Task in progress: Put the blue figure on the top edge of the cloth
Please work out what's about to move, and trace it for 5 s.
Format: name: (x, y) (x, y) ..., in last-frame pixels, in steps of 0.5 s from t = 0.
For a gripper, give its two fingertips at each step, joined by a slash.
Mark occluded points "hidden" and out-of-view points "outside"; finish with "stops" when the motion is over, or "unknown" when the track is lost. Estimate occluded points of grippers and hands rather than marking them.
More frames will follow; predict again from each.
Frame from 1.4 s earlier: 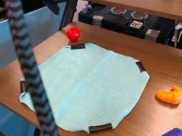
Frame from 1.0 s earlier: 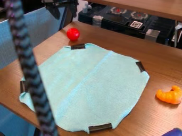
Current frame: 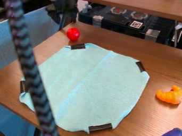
red ball: (73, 34) (73, 34) (73, 34) (73, 34) (75, 34) (75, 34) (76, 34) (77, 37) (77, 42) (75, 48) (75, 49)
black robot gripper: (59, 24)/(75, 22) (63, 27)/(79, 25) (68, 28)/(77, 28) (68, 29)/(78, 29) (71, 29)/(76, 28) (72, 29)/(76, 28) (73, 29)/(77, 28) (75, 31)/(78, 30) (75, 37)/(78, 36) (73, 42)/(76, 41) (71, 41)/(77, 40)

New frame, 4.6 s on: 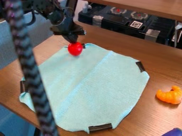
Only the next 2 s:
black robot gripper: (72, 43)/(76, 43) (71, 40)/(77, 40) (66, 37)/(81, 35) (53, 19)/(70, 20) (45, 8)/(63, 11)

